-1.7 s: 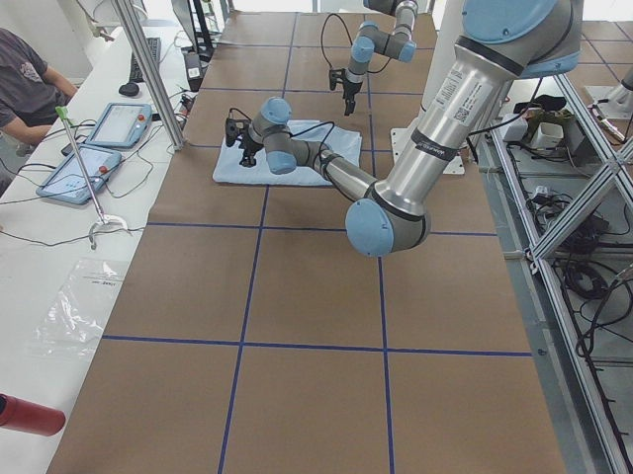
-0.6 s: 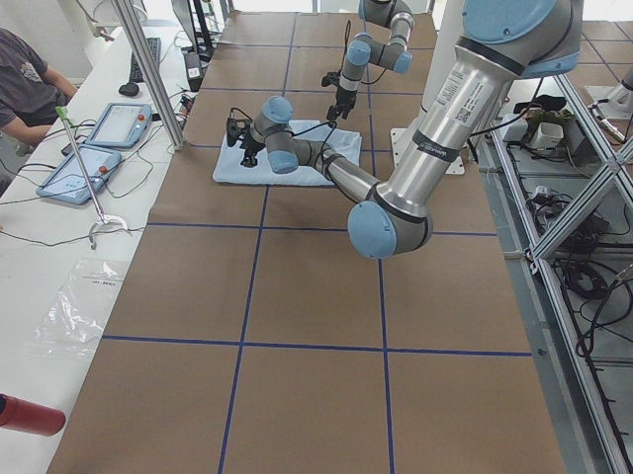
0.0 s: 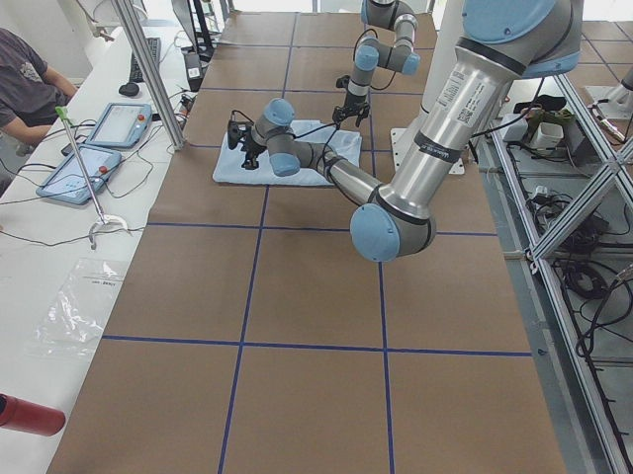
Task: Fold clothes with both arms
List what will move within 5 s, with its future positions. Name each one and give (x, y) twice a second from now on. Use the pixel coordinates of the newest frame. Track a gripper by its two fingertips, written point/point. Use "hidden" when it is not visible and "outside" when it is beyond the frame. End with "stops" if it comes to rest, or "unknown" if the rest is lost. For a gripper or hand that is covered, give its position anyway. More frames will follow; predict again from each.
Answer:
robot's right gripper: (338, 131)/(356, 128) (344, 134)/(363, 131) (347, 137)/(366, 135) (350, 140)/(366, 138) (354, 141)/(360, 140) (354, 139)/(354, 139) (354, 140)/(354, 140) (351, 140)/(357, 140) (347, 141)/(361, 140) (348, 144)/(360, 142) (354, 144)/(355, 144)

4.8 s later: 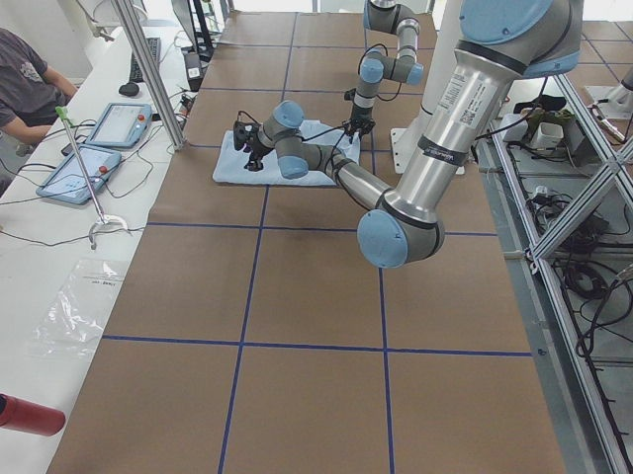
robot's left gripper: (246, 168)/(246, 153) (246, 168)/(245, 153) (261, 166)/(259, 151) (318, 175)/(314, 161) (353, 181)/(347, 169) (358, 185)/(352, 173) (357, 182)/(355, 178) (359, 164)/(359, 164) (366, 123)/(365, 123) (323, 119)/(323, 119) (284, 135)/(284, 135)
robot's right gripper: (350, 144)/(359, 143) (354, 143)/(355, 143) (354, 140)/(355, 140) (355, 137)/(355, 137) (355, 137)/(356, 137) (355, 137)/(356, 137) (355, 137)/(356, 137) (358, 130)/(359, 130) (359, 103)/(359, 103) (319, 98)/(320, 98) (282, 109)/(282, 109)

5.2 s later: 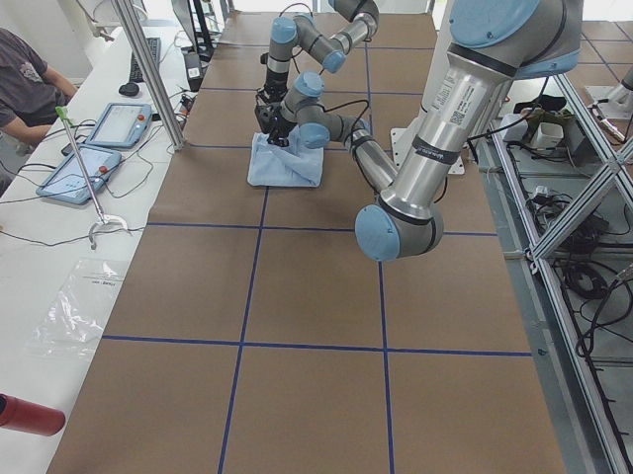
robot's left gripper: (269, 143)/(269, 143) (245, 160)/(245, 160) (236, 169)/(235, 168) (221, 178)/(219, 162) (215, 199)/(220, 183) (197, 240)/(210, 224) (183, 282)/(206, 259) (200, 309)/(221, 279) (204, 305)/(225, 274) (202, 291)/(225, 261) (202, 284)/(224, 255)
robot's right gripper: (273, 114)/(273, 114) (262, 124)/(263, 124) (243, 126)/(255, 125) (233, 108)/(252, 105) (248, 73)/(261, 68) (270, 33)/(275, 25) (295, 11)/(294, 1) stops

